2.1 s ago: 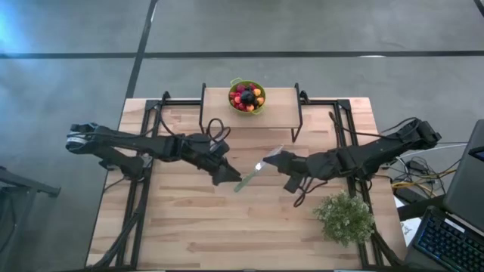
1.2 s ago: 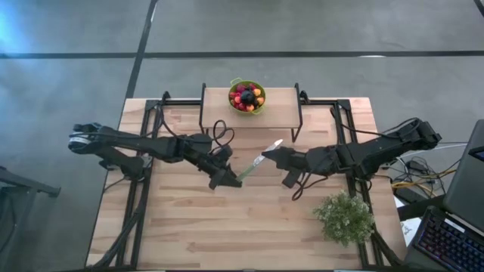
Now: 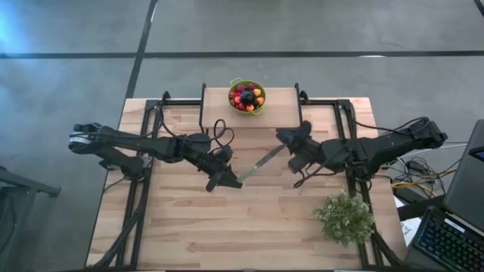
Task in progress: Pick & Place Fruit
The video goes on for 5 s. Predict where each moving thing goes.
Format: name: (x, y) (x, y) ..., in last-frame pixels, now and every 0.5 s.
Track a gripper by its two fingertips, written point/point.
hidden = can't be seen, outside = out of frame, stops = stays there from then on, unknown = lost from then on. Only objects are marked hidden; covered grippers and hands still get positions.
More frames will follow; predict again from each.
knife with green handle: (260, 163) (261, 161) (261, 142) (258, 134) (259, 134) (259, 134) (260, 135) (260, 135) (260, 135) (265, 127) (276, 104)
robot's left gripper: (241, 184)/(240, 185) (242, 182)/(242, 183) (251, 153)/(251, 155) (251, 139)/(251, 141) (253, 137)/(253, 139) (254, 136)/(254, 138) (254, 136)/(254, 138) (254, 135)/(254, 137) (254, 134)/(254, 138) (254, 131)/(255, 142) (252, 126)/(255, 142)
robot's right gripper: (276, 135)/(276, 130) (293, 125)/(299, 114) (277, 149)/(278, 139) (269, 149)/(271, 137) (261, 145)/(263, 134) (260, 144)/(262, 131) (251, 143)/(253, 131) (252, 138)/(253, 133) (252, 137)/(252, 136) (257, 131)/(258, 130) (272, 116)/(272, 115)

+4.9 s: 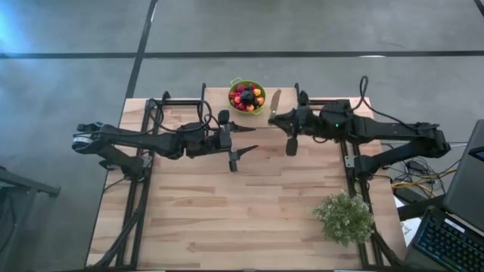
knife with green handle: (275, 107) (280, 88) (283, 86) (283, 87) (278, 92) (276, 97) (275, 100) (275, 101) stops
robot's right gripper: (269, 119)/(269, 118) (277, 106)/(278, 105) (283, 101)/(283, 100) (284, 105)/(284, 105) (279, 109)/(280, 109) (276, 112)/(277, 112) (277, 116)/(278, 116) (277, 116)/(278, 116) (277, 116)/(279, 116) (277, 115)/(280, 115) (278, 111)/(283, 110)

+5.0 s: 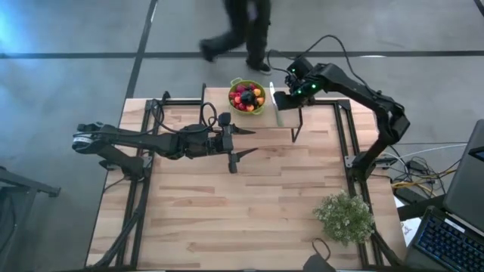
robot's left gripper: (253, 130)/(255, 145) (253, 129)/(255, 145) (253, 129)/(255, 145) (253, 129)/(255, 145) (253, 129)/(255, 145) (253, 129)/(255, 145) (253, 129)/(255, 145) (253, 129)/(255, 145) (253, 129)/(255, 145) (251, 140)/(252, 154) (234, 147)/(233, 162)
robot's right gripper: (278, 111)/(283, 110) (285, 98)/(285, 98) (293, 101)/(293, 101) (307, 111)/(307, 111) (310, 126)/(310, 126) (305, 131)/(305, 131) (303, 133)/(303, 133) (303, 127)/(303, 127) stops

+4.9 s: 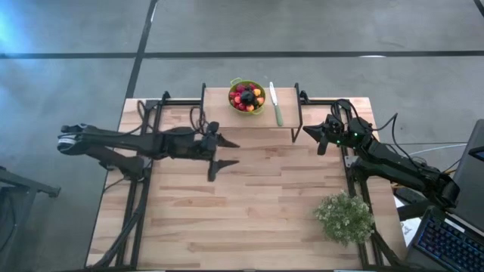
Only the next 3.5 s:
robot's left gripper: (238, 144)/(238, 159) (216, 150)/(213, 165) (204, 156)/(201, 171) (196, 160)/(193, 174) (192, 162)/(189, 175) stops

